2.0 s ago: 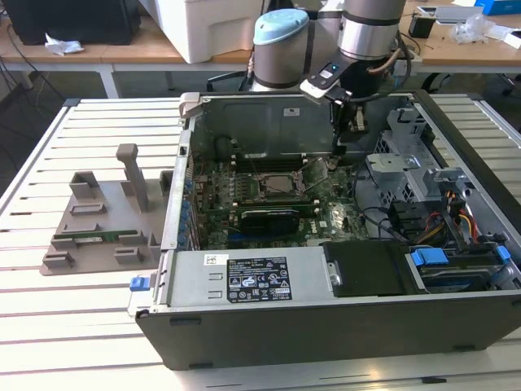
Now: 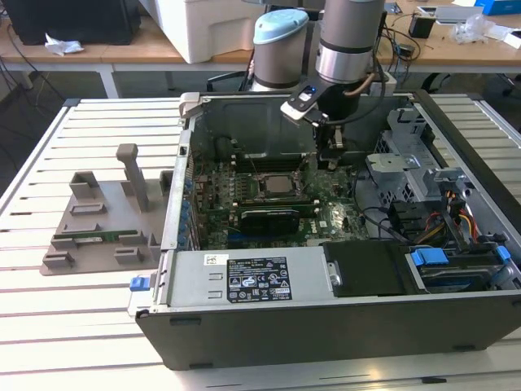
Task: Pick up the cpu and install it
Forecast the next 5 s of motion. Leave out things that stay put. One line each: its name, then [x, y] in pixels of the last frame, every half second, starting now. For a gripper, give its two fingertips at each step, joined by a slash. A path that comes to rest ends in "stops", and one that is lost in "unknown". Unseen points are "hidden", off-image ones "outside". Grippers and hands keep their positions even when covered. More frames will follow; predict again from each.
metal CPU socket cover: [309, 172] [305, 171] [301, 170] [297, 169] [291, 171] [284, 175] [280, 180] [278, 184] stops
gripper: [319, 168]/[319, 168] [311, 169]/[311, 168] [306, 169]/[306, 169] [303, 169]/[303, 169] [293, 171]/[293, 171] [283, 175]/[282, 175] [274, 180]/[274, 180] [270, 184]/[270, 184] [271, 183]/[271, 183] [280, 178]/[280, 177] [282, 163]/[282, 163]

